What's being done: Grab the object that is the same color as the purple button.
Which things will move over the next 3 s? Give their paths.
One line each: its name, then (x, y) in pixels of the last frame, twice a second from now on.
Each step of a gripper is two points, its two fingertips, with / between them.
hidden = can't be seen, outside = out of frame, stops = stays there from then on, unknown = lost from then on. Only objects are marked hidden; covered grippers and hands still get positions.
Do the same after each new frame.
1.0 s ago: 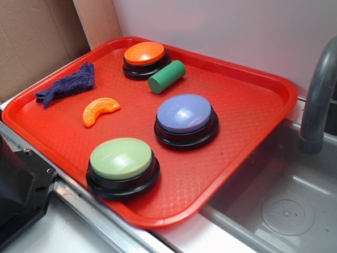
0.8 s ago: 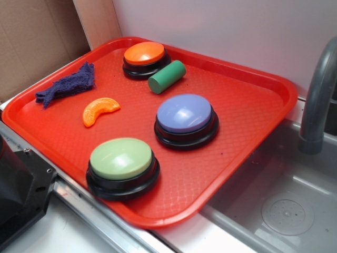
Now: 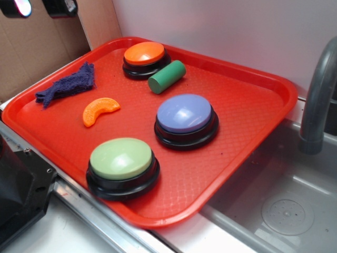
dark purple cloth: (68, 85) (68, 85) (68, 85) (67, 86) (67, 87) (57, 69) (39, 38)
robot's right gripper: (30, 19)/(67, 18) (51, 56)/(88, 51) (64, 84)/(96, 81) (72, 84)/(97, 82) (75, 85)/(93, 84) (74, 77)/(88, 76) (58, 29)/(73, 28)

